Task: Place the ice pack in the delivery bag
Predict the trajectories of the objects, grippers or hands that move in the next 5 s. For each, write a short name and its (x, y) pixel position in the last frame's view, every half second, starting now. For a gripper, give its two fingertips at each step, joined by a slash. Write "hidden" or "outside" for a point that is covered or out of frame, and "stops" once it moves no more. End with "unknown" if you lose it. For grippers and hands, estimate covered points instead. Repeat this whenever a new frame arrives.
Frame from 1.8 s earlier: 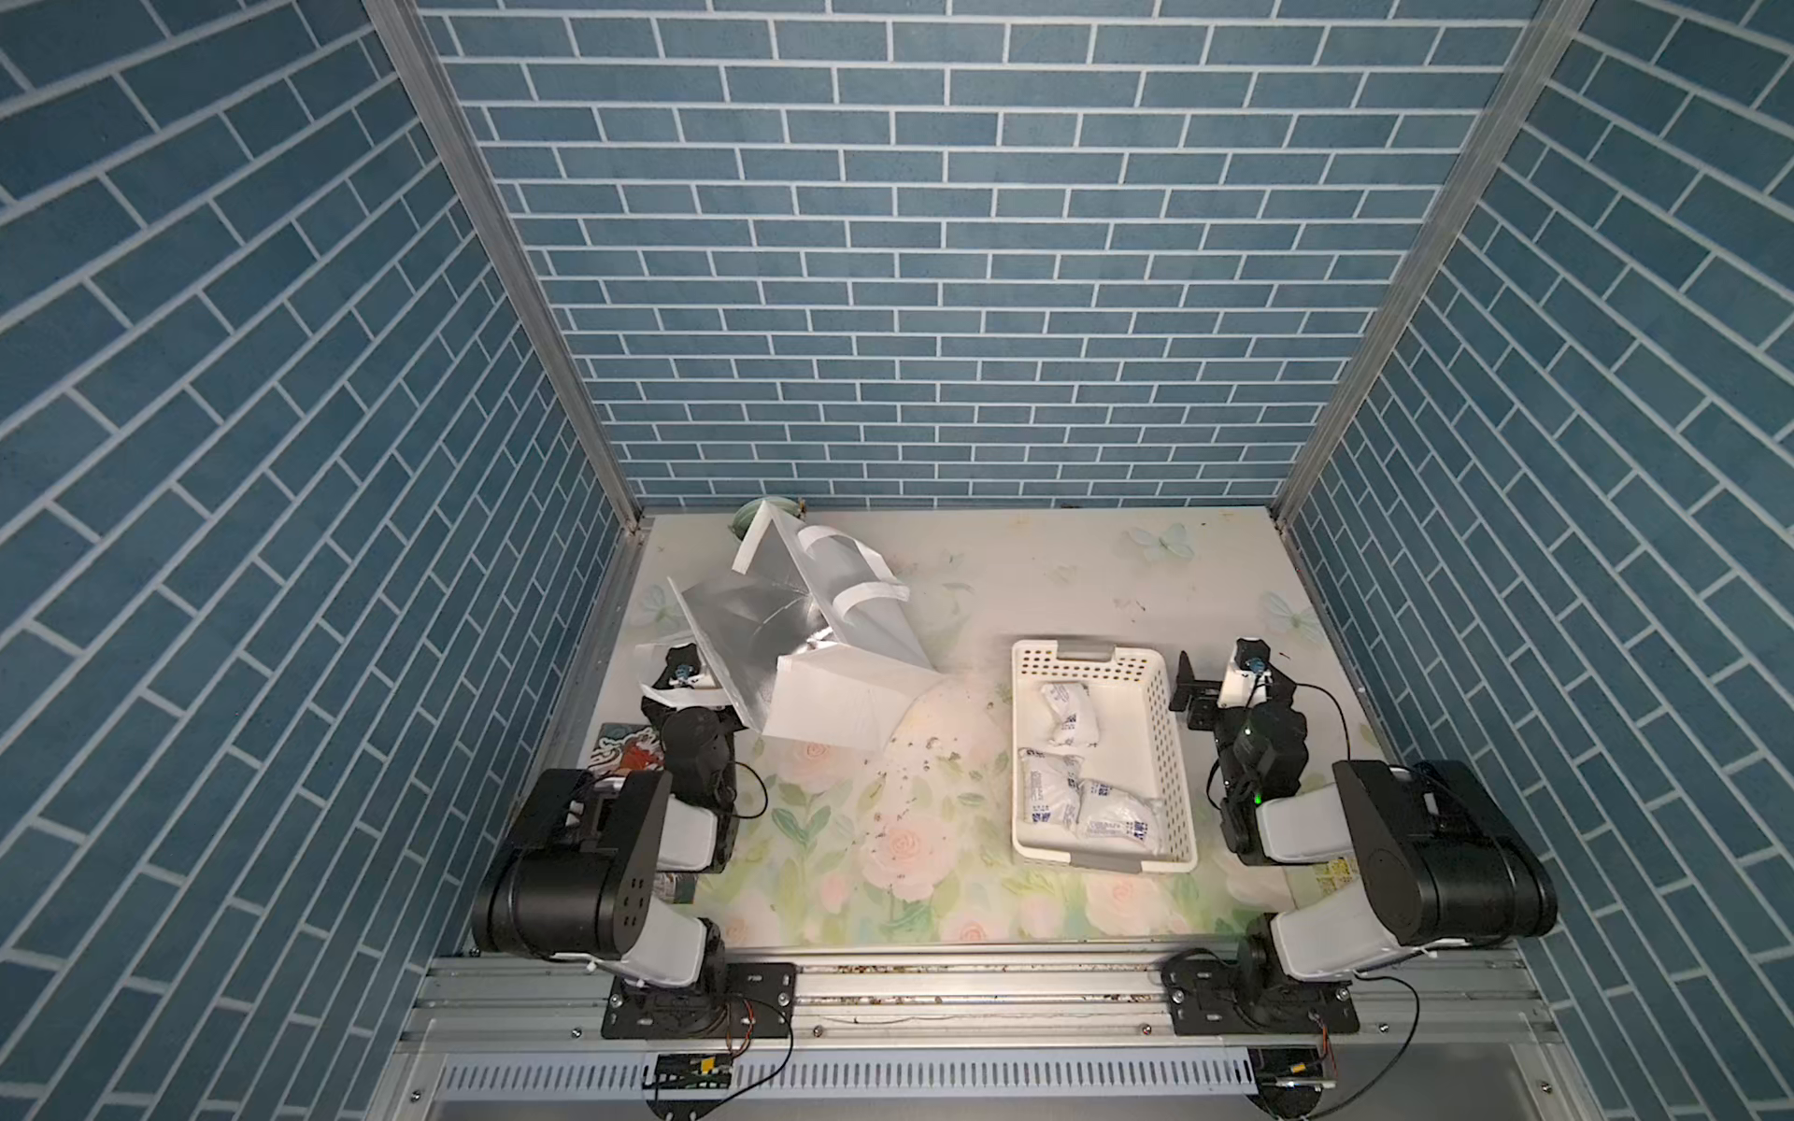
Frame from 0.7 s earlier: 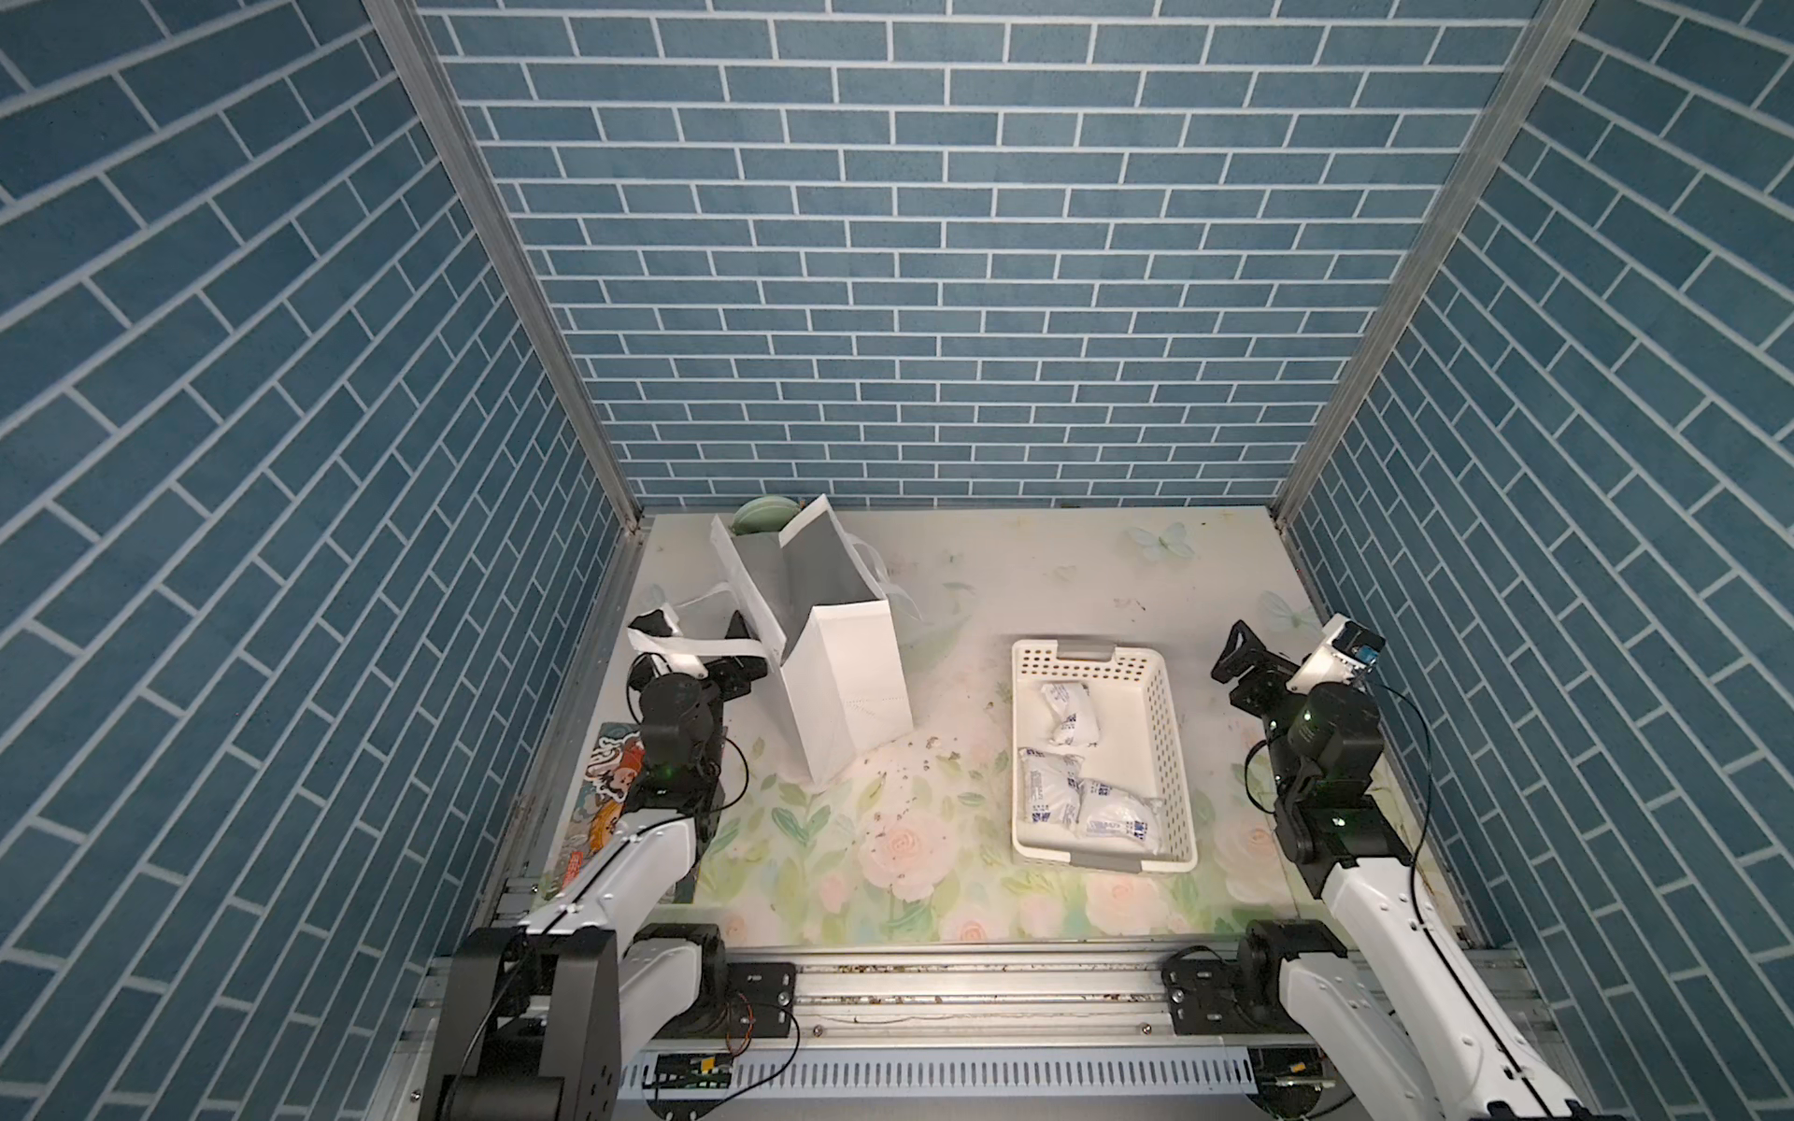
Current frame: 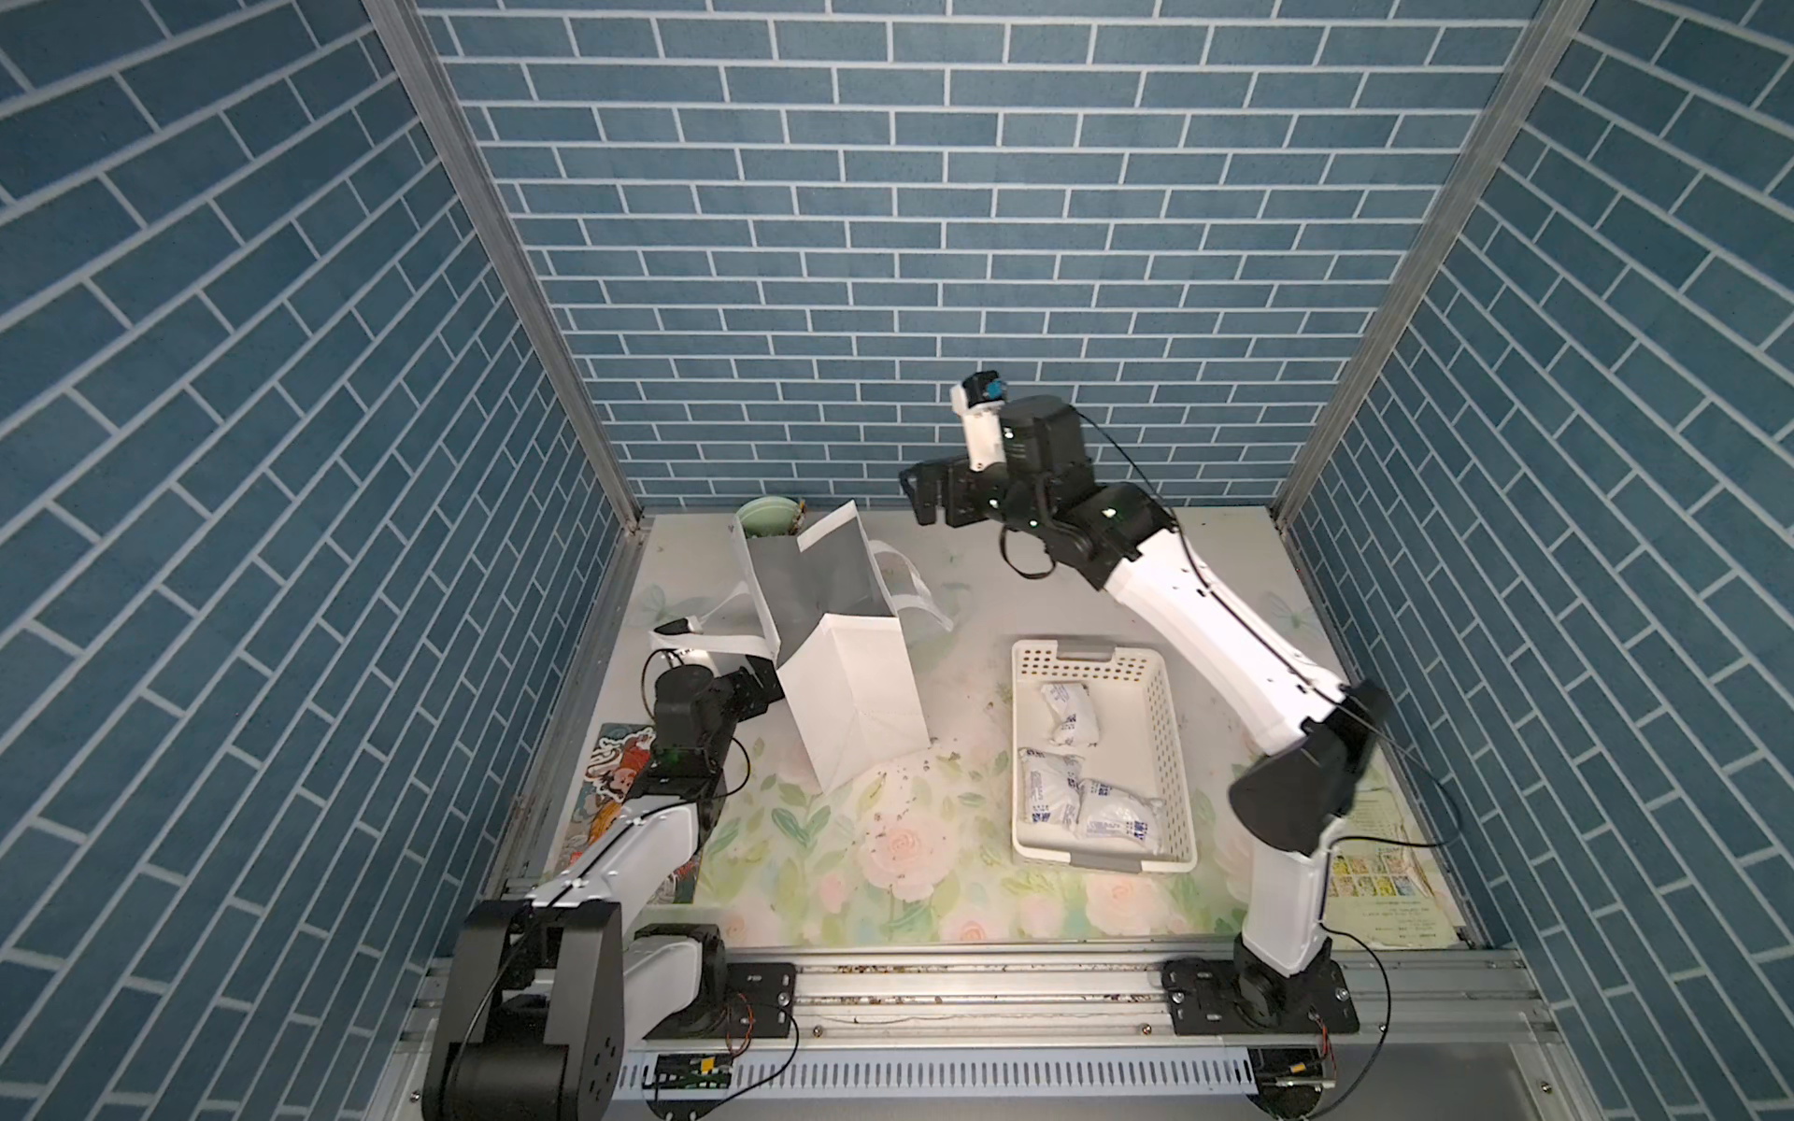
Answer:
white insulated delivery bag: (835, 645) (839, 649) (848, 650) (844, 596) (863, 576) (884, 584) (889, 582) (895, 585) (902, 608) (909, 631) (912, 639)
robot's left gripper: (704, 668)/(766, 646) (710, 667)/(771, 645) (713, 665)/(773, 644) (751, 675)/(805, 664) (719, 677)/(775, 655) (636, 635)/(694, 605) (720, 608)/(770, 599) (798, 615)/(858, 612) (804, 624)/(853, 617) (804, 566)/(806, 566) (781, 606)/(848, 603)
robot's right gripper: (902, 478)/(969, 463) (848, 565)/(905, 539) (874, 566)/(875, 565) (879, 473)/(880, 472) (902, 479)/(904, 479) (933, 520)/(934, 520) (946, 519)/(948, 519) (942, 513)/(944, 513) (941, 521)/(942, 521) (946, 541)/(947, 542) (950, 545)/(951, 545)

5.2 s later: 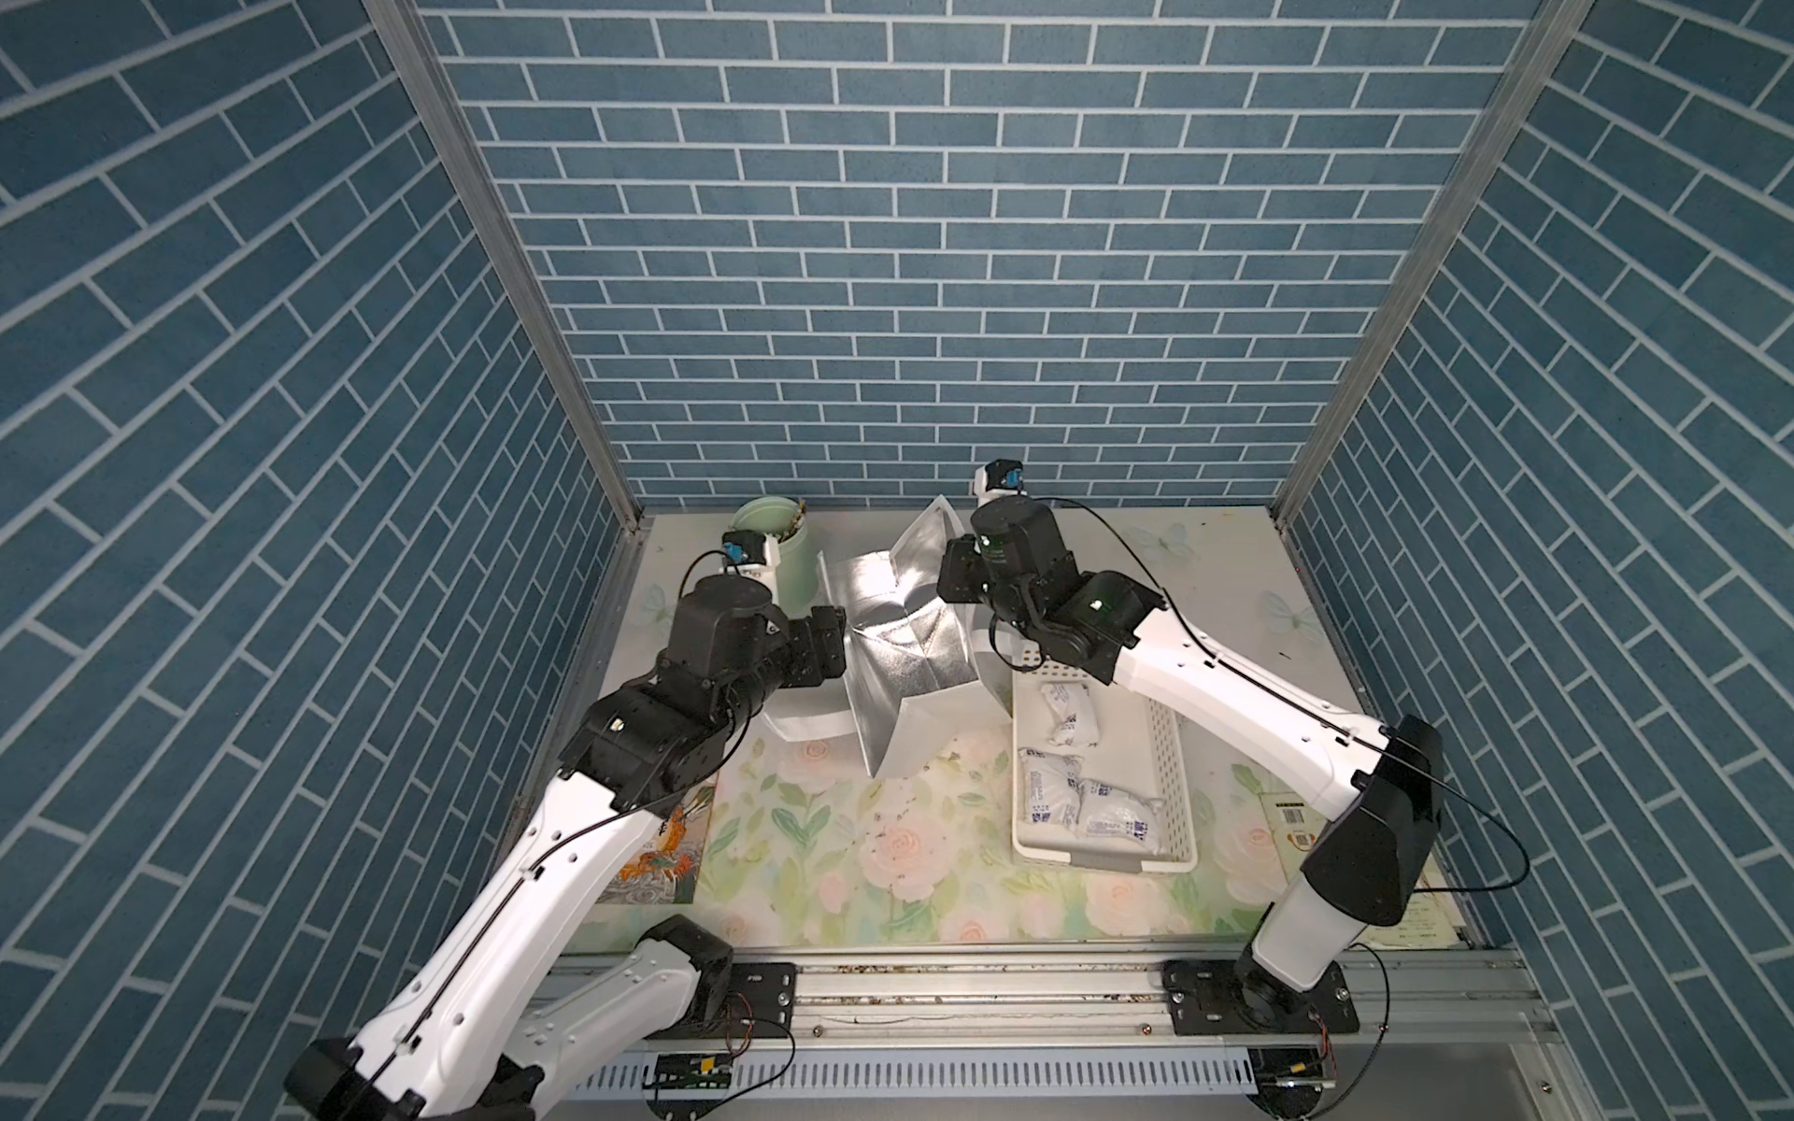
robot's left gripper: (775, 619)/(842, 614) (733, 599)/(794, 588) (807, 626)/(865, 622) (830, 624)/(831, 624) (818, 583)/(821, 583) (821, 618)/(823, 618) (823, 609)/(825, 610) (834, 605)/(836, 605) (834, 588)/(836, 588) stops
robot's right gripper: (949, 546)/(951, 546) (945, 550)/(946, 550) (943, 549)/(945, 549) (947, 555)/(949, 555) (953, 569)/(954, 570) (963, 597)/(964, 597) (950, 592)/(981, 589) (987, 612)/(1056, 599) (1072, 684)/(1141, 682) (1059, 724)/(1116, 720) (1057, 718)/(1097, 714)

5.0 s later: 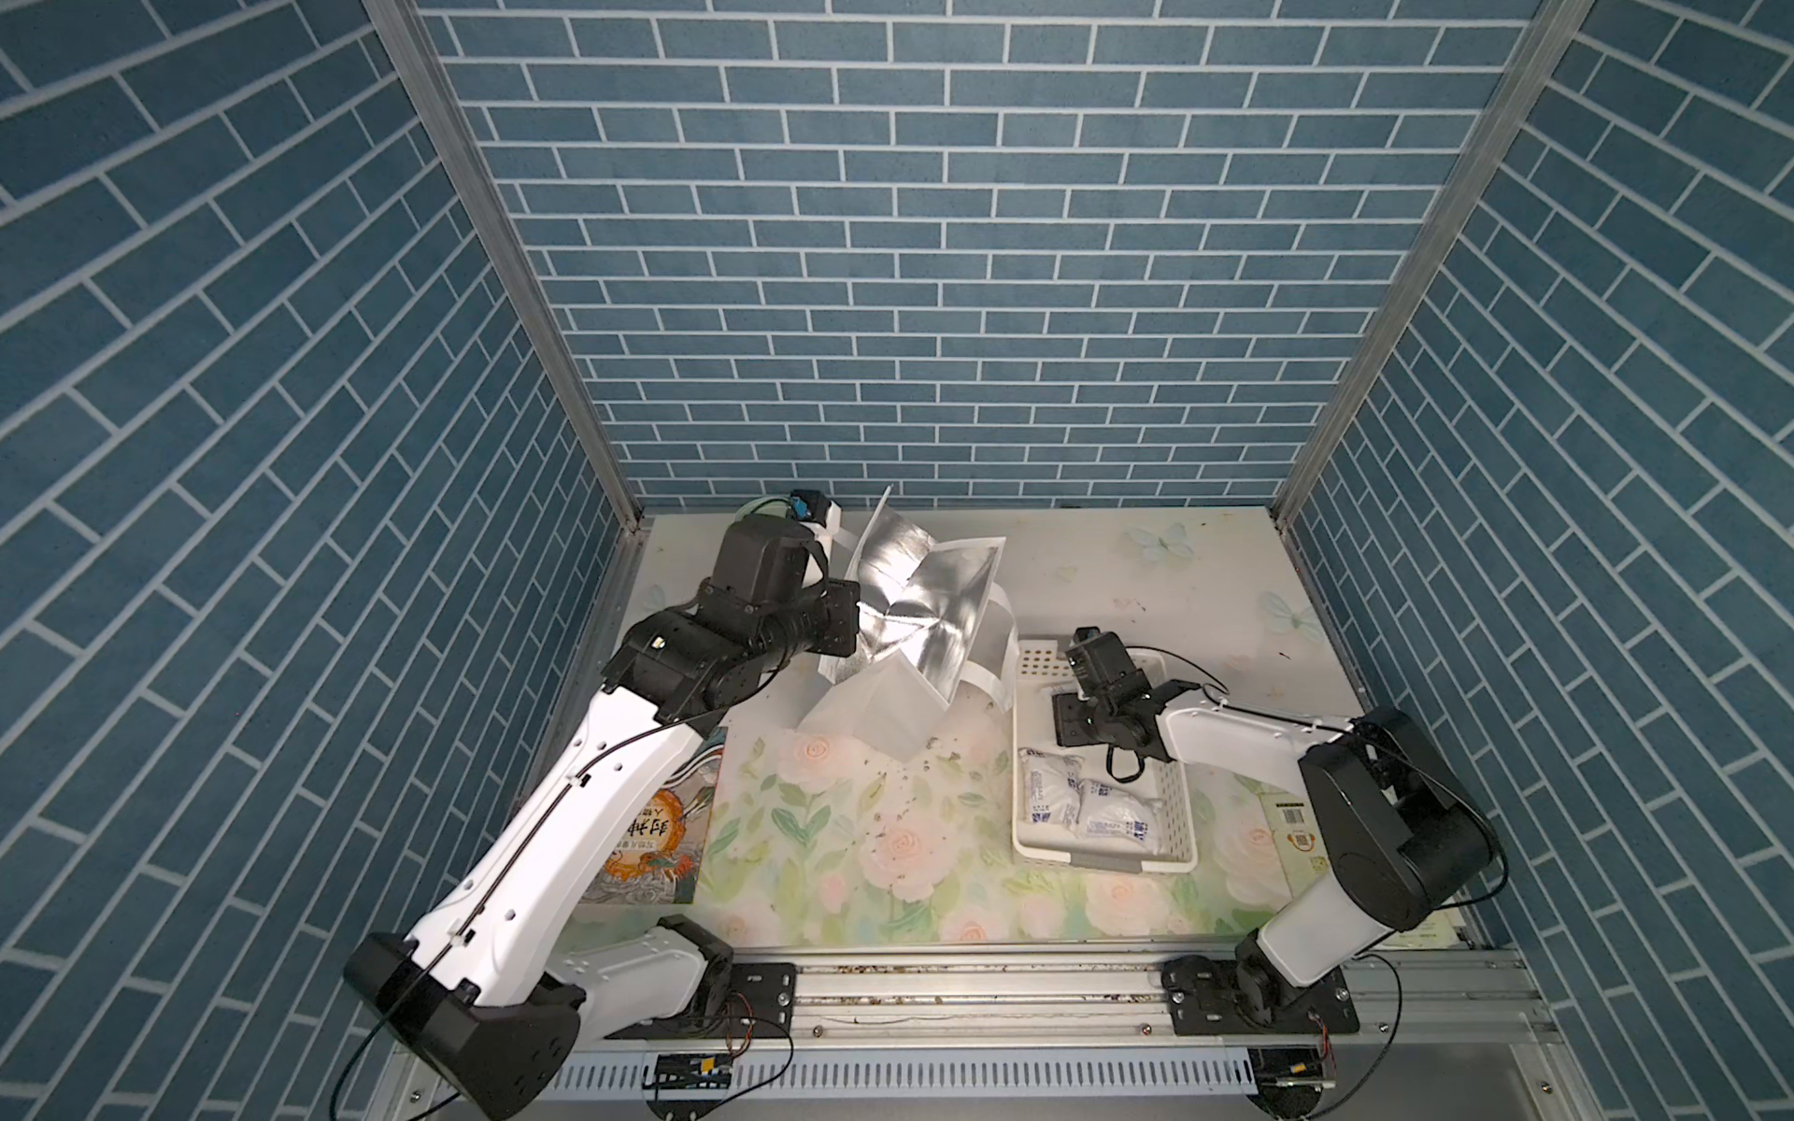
white ice pack: hidden hidden (1085, 675) (1058, 585) (917, 577) hidden hidden hidden hidden hidden hidden
robot's right gripper: (1057, 718)/(1096, 714) (1053, 713)/(1086, 710) (1071, 694)/(1105, 692) (1021, 588)/(1055, 578) (908, 602)/(940, 584) (875, 651)/(903, 628) (886, 685)/(913, 662) (877, 695)/(903, 673) (869, 718)/(901, 690) (890, 650)/(941, 617) (1050, 683)/(1115, 677)

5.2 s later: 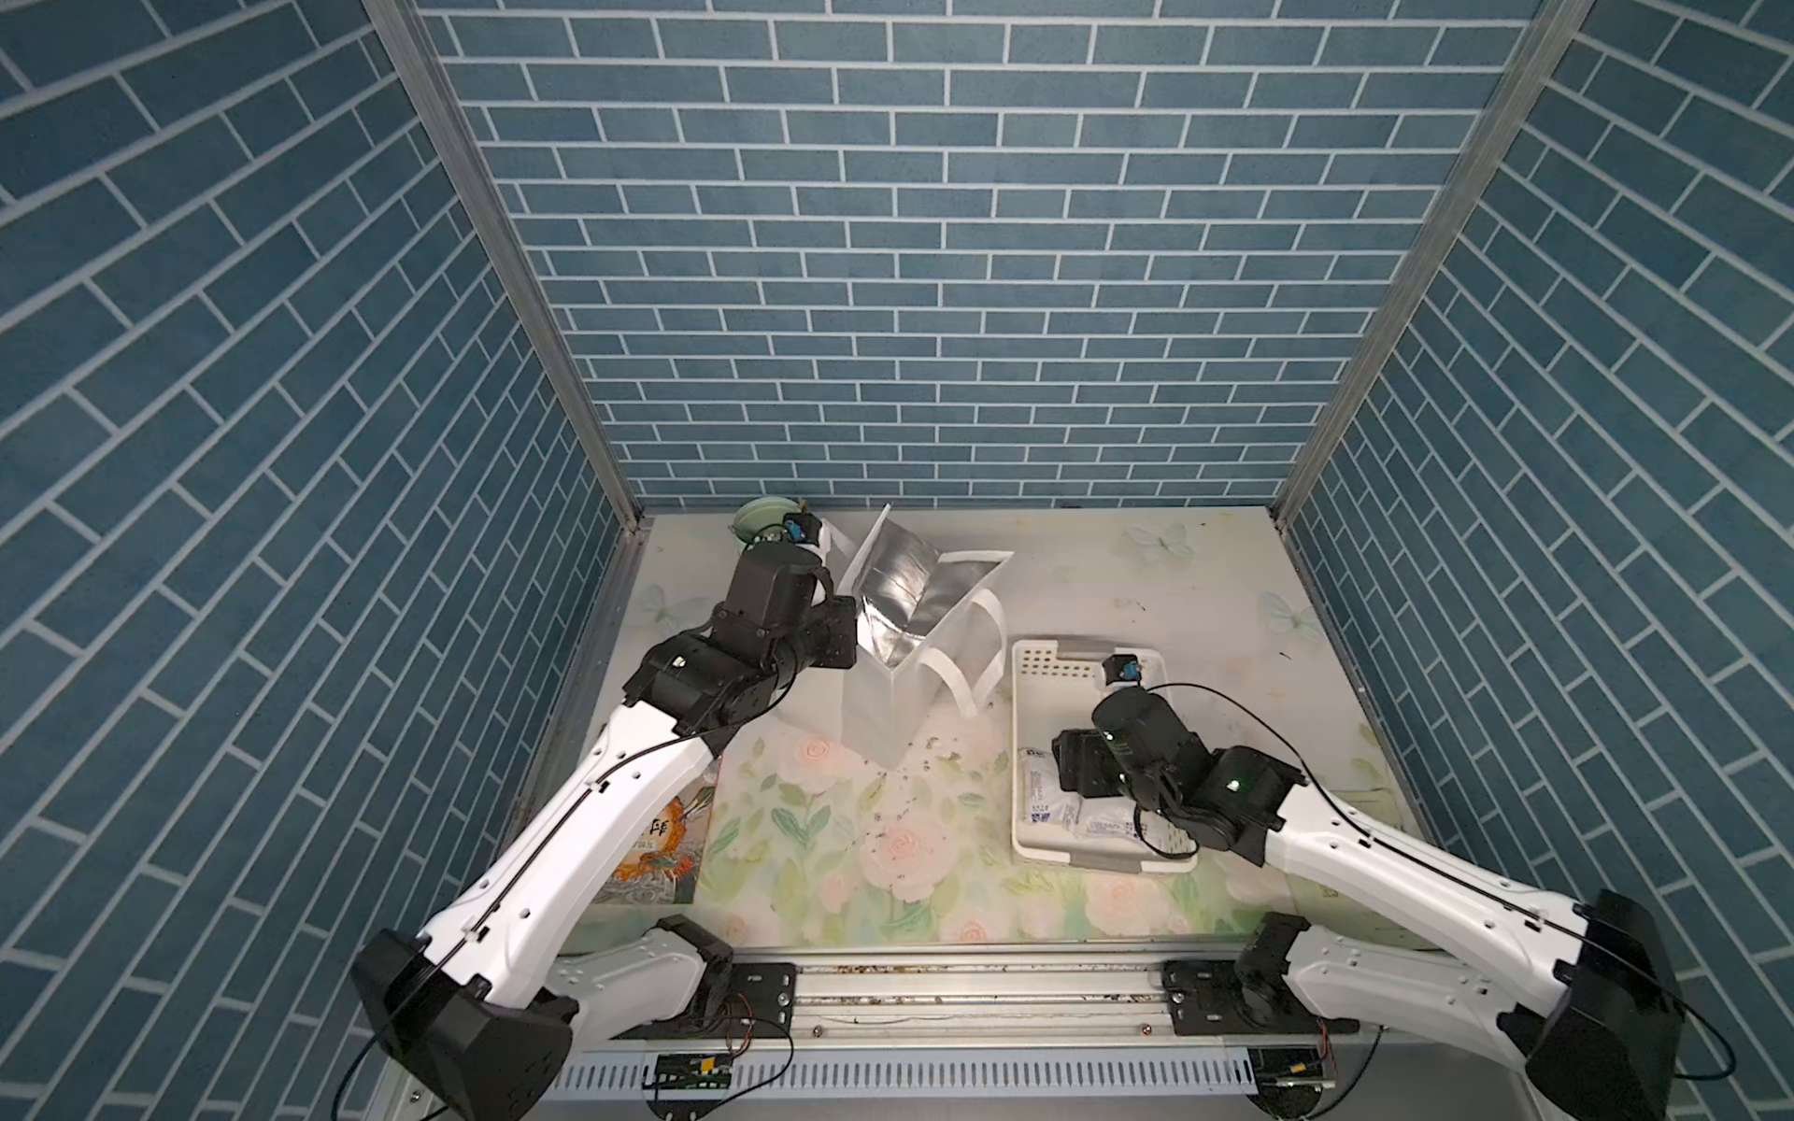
white ice pack: (1051, 790) (1051, 790) hidden hidden (1062, 709) (1023, 607) (930, 574) (896, 592) hidden hidden hidden
robot's right gripper: (1054, 745)/(1110, 742) (1030, 799)/(1081, 795) (1023, 788)/(1077, 784) (1032, 771)/(1081, 769) (1041, 730)/(1090, 730) (1007, 632)/(1056, 622) (891, 582)/(940, 563) (889, 621)/(934, 600) (882, 651)/(925, 628) (877, 647)/(926, 621) (918, 635)/(981, 606)

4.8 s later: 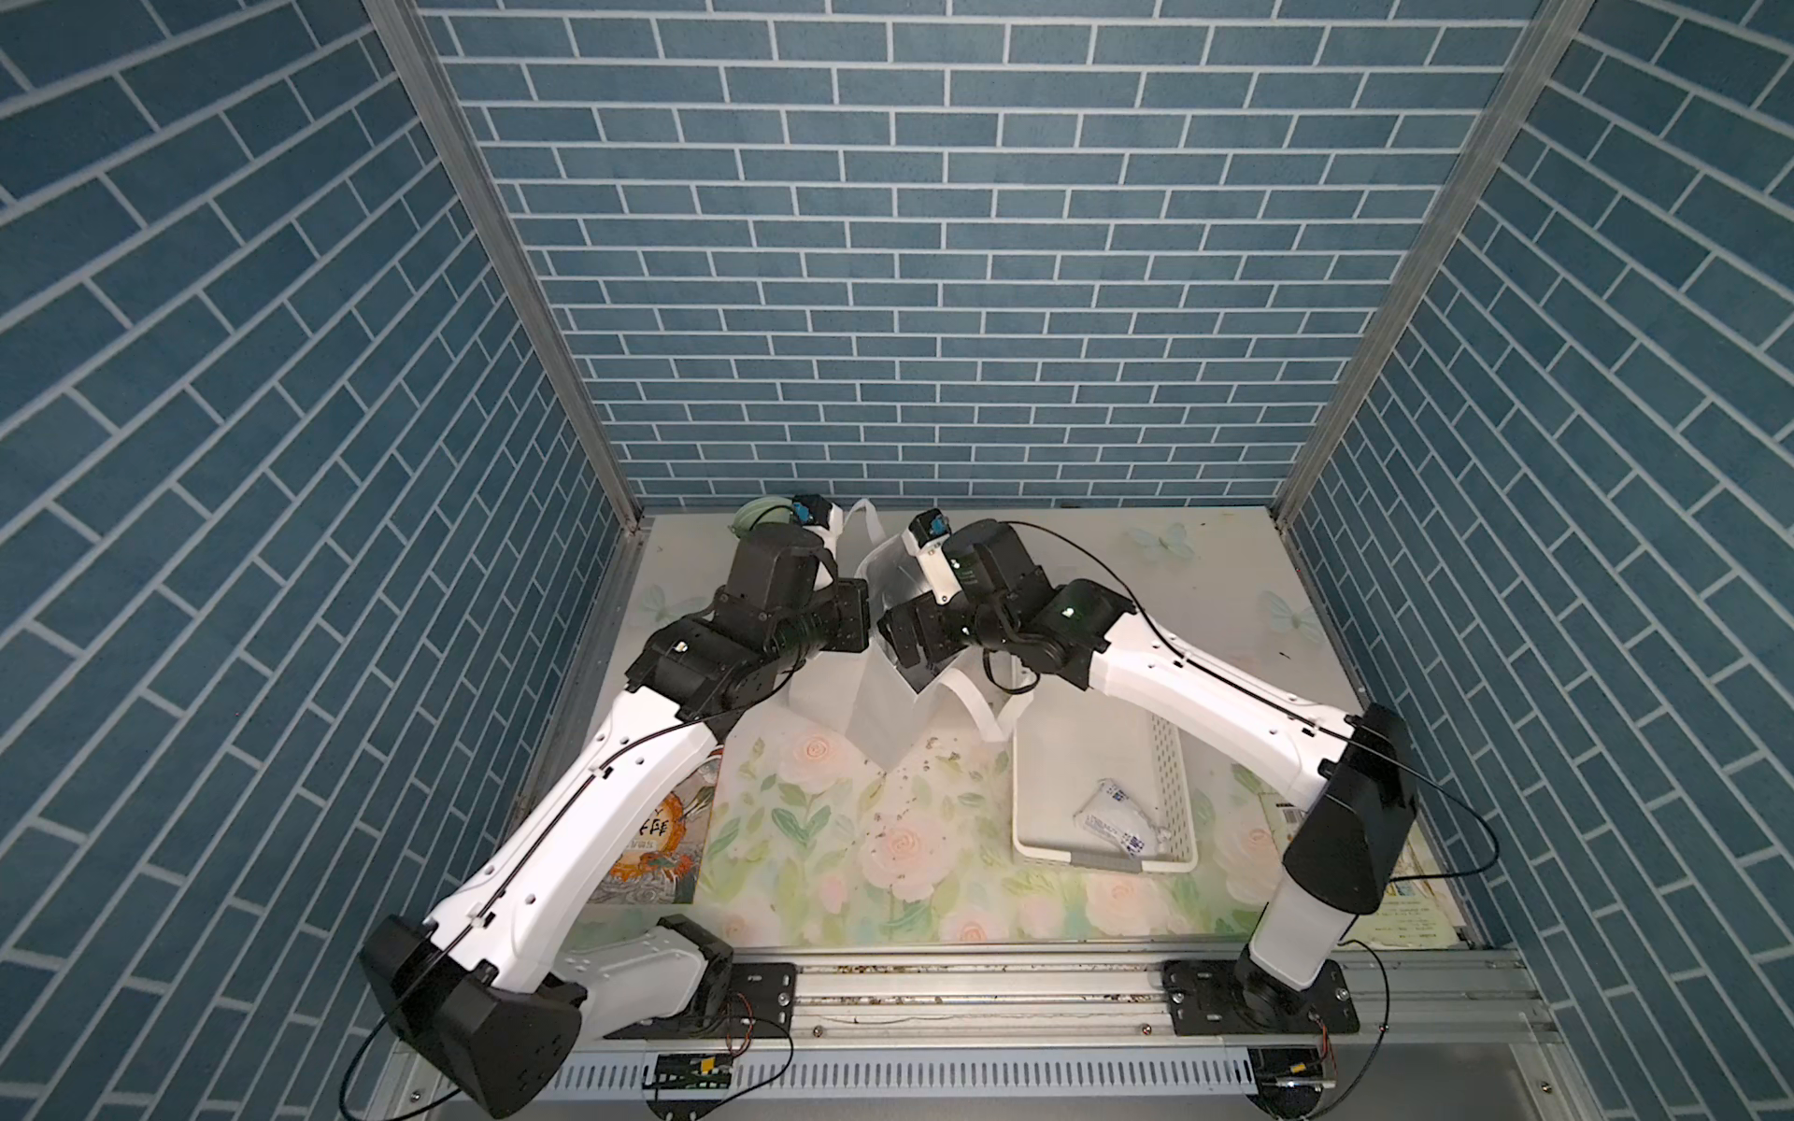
white ice pack: (1121, 818) (1121, 818) (1121, 818) (1121, 818) (1105, 789) (1089, 760) (1049, 704) (974, 608) (921, 589) (902, 599) (897, 614)
robot's right gripper: (878, 627)/(940, 596) (1033, 669)/(1100, 649) (1066, 791)/(1130, 761) (1082, 832)/(1143, 800) (1092, 845)/(1142, 819) (1073, 809)/(1111, 795) (1079, 714)/(1119, 705) (966, 618)/(1004, 604) (903, 614)/(940, 599) (895, 608)/(932, 593) (874, 642)/(927, 619)

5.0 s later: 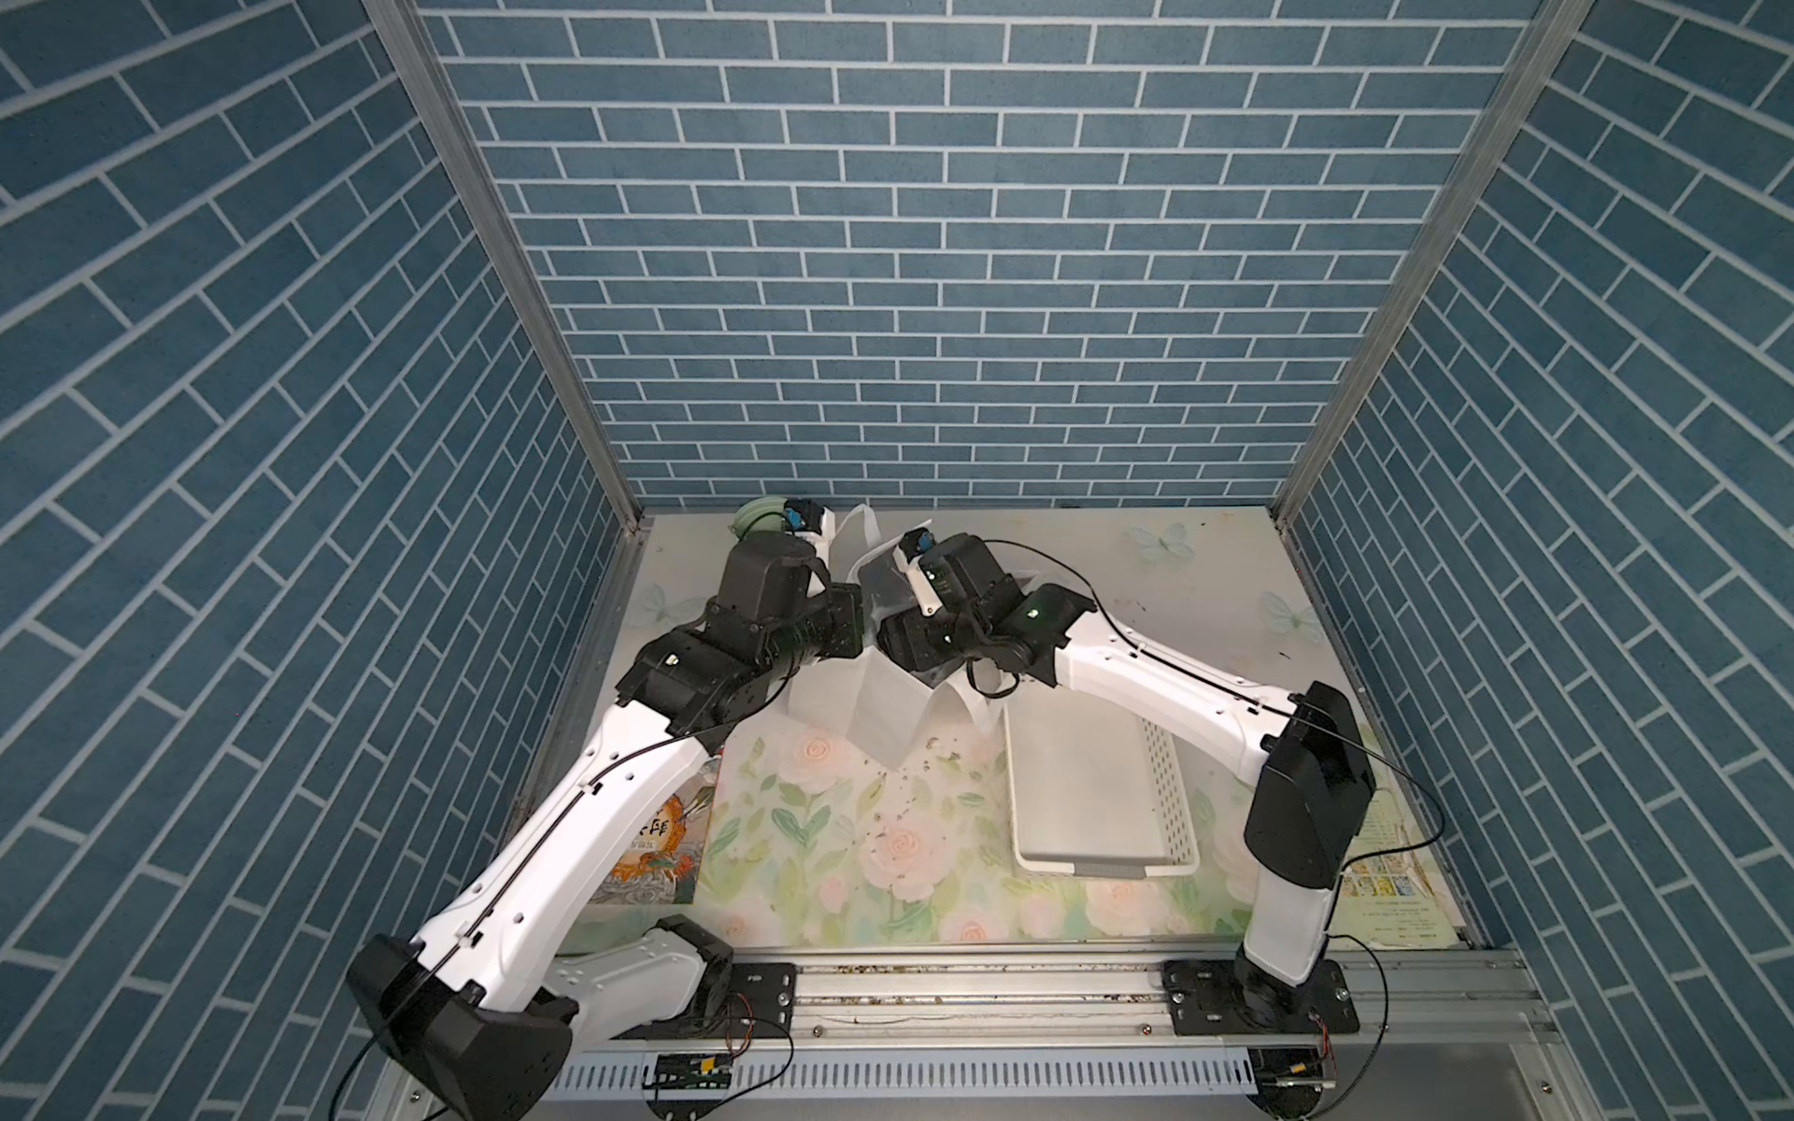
white plastic basket: (1096, 759) (1096, 759) (1096, 759) (1096, 759) (1119, 712) (1151, 659) (1166, 645) stops
white ice pack: hidden hidden (917, 661) (917, 661) (917, 661) (917, 661) (917, 661) (917, 661) (917, 661) (919, 678) (919, 730)
white ice pack: (897, 614) hidden (933, 639) (933, 639) (933, 639) (933, 639) (933, 639) (933, 639) (933, 639) (939, 658) (948, 715)
robot's right gripper: (877, 641)/(927, 619) (903, 609)/(969, 585) (1118, 669)/(1119, 669) (1123, 689)/(1125, 690) (1148, 652)/(1149, 652) (1174, 596)/(1175, 596) (1145, 544)/(1190, 549) (971, 571)/(1017, 530) (937, 584)/(974, 551) (962, 576)/(963, 575) (969, 680)/(970, 680)

